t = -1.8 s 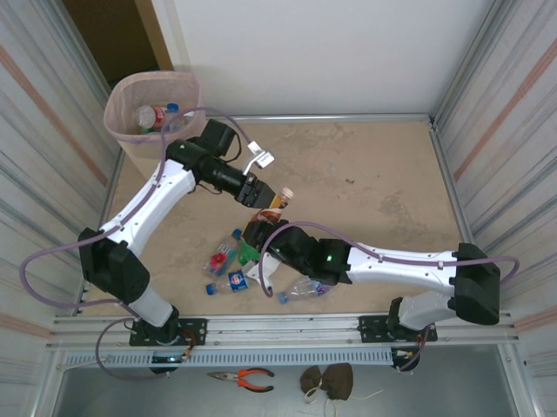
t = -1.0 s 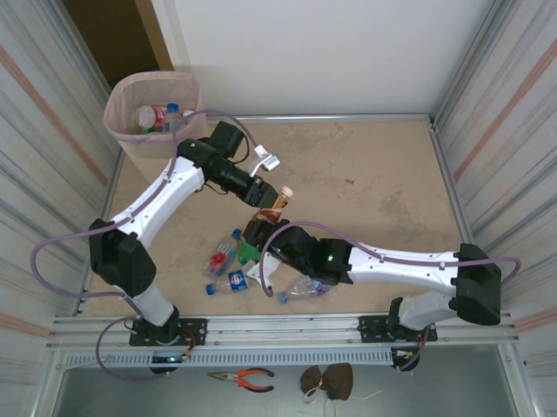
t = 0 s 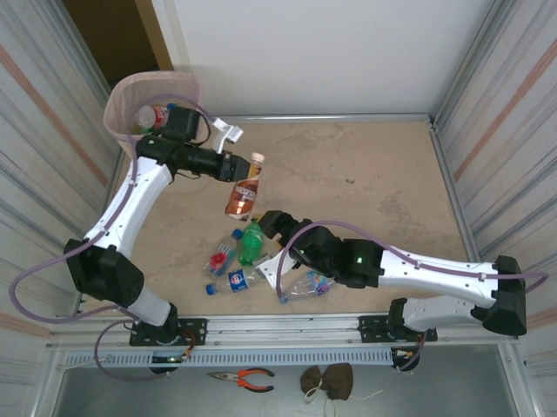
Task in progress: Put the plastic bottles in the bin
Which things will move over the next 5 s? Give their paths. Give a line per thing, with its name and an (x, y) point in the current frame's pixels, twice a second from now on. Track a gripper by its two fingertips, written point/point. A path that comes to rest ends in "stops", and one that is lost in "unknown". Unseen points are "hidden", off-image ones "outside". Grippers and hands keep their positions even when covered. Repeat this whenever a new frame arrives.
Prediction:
brown bottle with cream cap: (245, 189) (207, 137) (162, 84) (127, 103) (130, 111) (133, 119) stops
robot's left gripper: (251, 171)/(255, 173) (207, 117)/(213, 119) (158, 62)/(169, 65) (122, 82)/(133, 83) (129, 109)/(138, 109) (129, 112)/(150, 112) (123, 93)/(146, 93) (187, 120)/(206, 125) (225, 191)/(242, 199) (216, 245)/(236, 250) (208, 252)/(231, 255)
robot's right gripper: (276, 240)/(261, 221) (284, 229)/(284, 201) (288, 223)/(291, 195) (288, 223)/(291, 195) (287, 224)/(292, 195) (288, 225)/(293, 196) (291, 221)/(301, 192) (306, 200)/(332, 180) (317, 201)/(344, 188) (312, 206)/(338, 193) (307, 205)/(332, 192)

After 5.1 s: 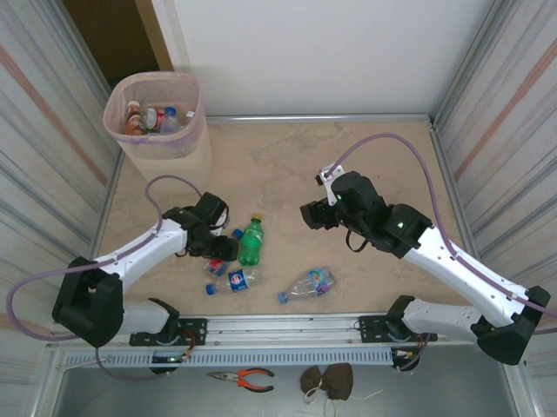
clear bottle with red flower label: (223, 255) (222, 253) (222, 239) (223, 200) (206, 130) (176, 84) (164, 87) (166, 95) (166, 99) (166, 99) hidden
robot's left gripper: (210, 252)/(232, 255) (216, 254)/(231, 256) (217, 245)/(231, 247) (219, 204)/(233, 205) (203, 131)/(217, 127) (167, 87)/(175, 75) (158, 98)/(159, 83) (159, 100)/(157, 76) (148, 80)/(147, 62) (164, 83)/(163, 74) (166, 90)/(166, 81)
robot's right gripper: (307, 205)/(332, 193) (307, 205)/(332, 193) (307, 205)/(332, 193) (309, 206)/(334, 194) (310, 205)/(334, 193) (312, 203)/(337, 192) stops

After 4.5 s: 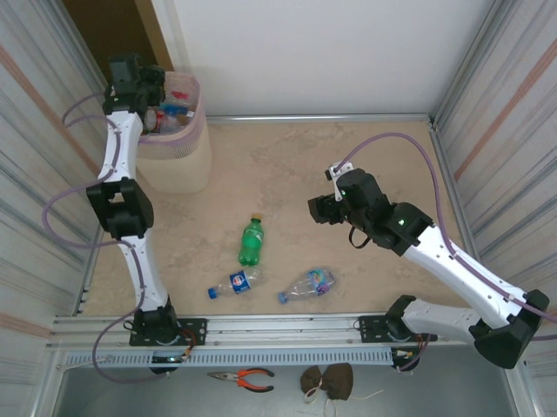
clear Pepsi bottle: (237, 282) (237, 282) (237, 282) (237, 282) (237, 282) (237, 282) (237, 282) (237, 282) (238, 283) (238, 283) (231, 249)
green bottle with yellow cap: (252, 242) (252, 242) (252, 242) (252, 242) (252, 242) (252, 242) (252, 242) (251, 241) (246, 240) (239, 238) (241, 239)
robot's left gripper: (163, 82)/(163, 74) (166, 90)/(166, 82) (162, 65)/(166, 55) (205, 111)/(218, 110) (249, 205)/(260, 223) (246, 240)/(256, 261) (233, 263)/(250, 280) (228, 269)/(251, 285) (234, 277)/(253, 288) (237, 280)/(251, 288) (242, 270)/(255, 277)

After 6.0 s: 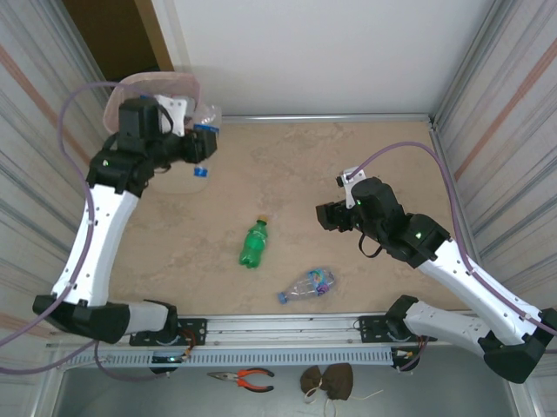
clear Pepsi bottle: (205, 138) (172, 82) (177, 94) (181, 106) (181, 113) (182, 115) (183, 116) hidden hidden hidden (184, 117)
robot's left gripper: (202, 138)/(216, 139) (167, 77)/(181, 78) (175, 93)/(187, 92) (185, 122)/(196, 120) (173, 113)/(192, 111) (175, 99)/(185, 99) (183, 109)/(191, 108) (178, 98)/(189, 97) (230, 145)/(243, 149) (240, 220)/(261, 229) (240, 236)/(262, 243)

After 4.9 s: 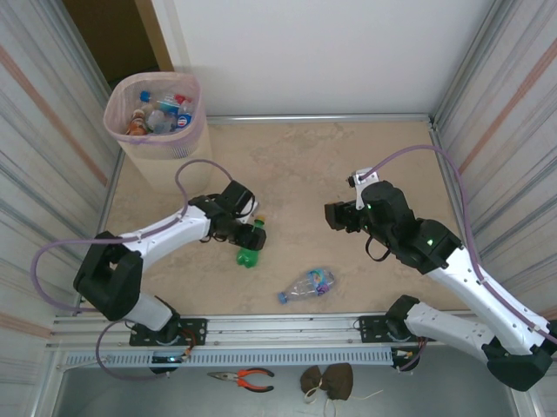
green bottle with yellow cap: (252, 242) (250, 242) (249, 235) (218, 171) (169, 123) (147, 104) (135, 104) (135, 114) (141, 116) (145, 116) (149, 116)
robot's left gripper: (237, 235)/(260, 243) (245, 241)/(262, 246) (245, 234)/(260, 239) (214, 168)/(231, 174) (159, 113)/(180, 119) (124, 86)/(147, 91) (120, 88)/(141, 93) (118, 107)/(138, 111) (121, 110)/(149, 115) (128, 106)/(143, 108) (143, 111)/(156, 112)
robot's right gripper: (331, 205)/(357, 197) (330, 205)/(356, 197) (330, 204)/(357, 197) (323, 203)/(349, 195) (320, 202)/(346, 194) (317, 201)/(343, 193) (313, 200)/(337, 192) (307, 201)/(331, 193) (308, 200)/(332, 192) stops

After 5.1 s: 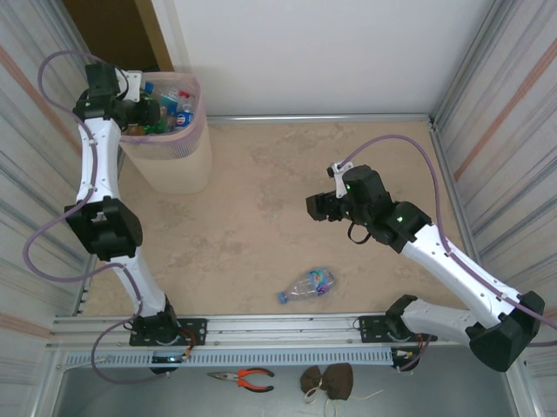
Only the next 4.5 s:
clear bottle with purple and teal label: (308, 285) (308, 285) (308, 285) (308, 285) (308, 285) (308, 285) (307, 283) (305, 274) (288, 225) (232, 147)
robot's left gripper: (143, 112)/(157, 112) (143, 106)/(158, 106) (179, 124)/(194, 127) (252, 189)/(267, 201) (295, 246)/(311, 271) (299, 267)/(315, 295) (300, 273)/(313, 296) (299, 269)/(311, 289) (283, 216)/(300, 233) (231, 144)/(252, 152)
robot's right gripper: (311, 199)/(335, 192) (316, 200)/(340, 193) (325, 204)/(350, 199) (335, 210)/(361, 207) (348, 212)/(375, 210) (362, 209)/(390, 207) (364, 210)/(392, 208) (364, 210)/(392, 208) (362, 208)/(390, 207) (358, 205)/(386, 203)

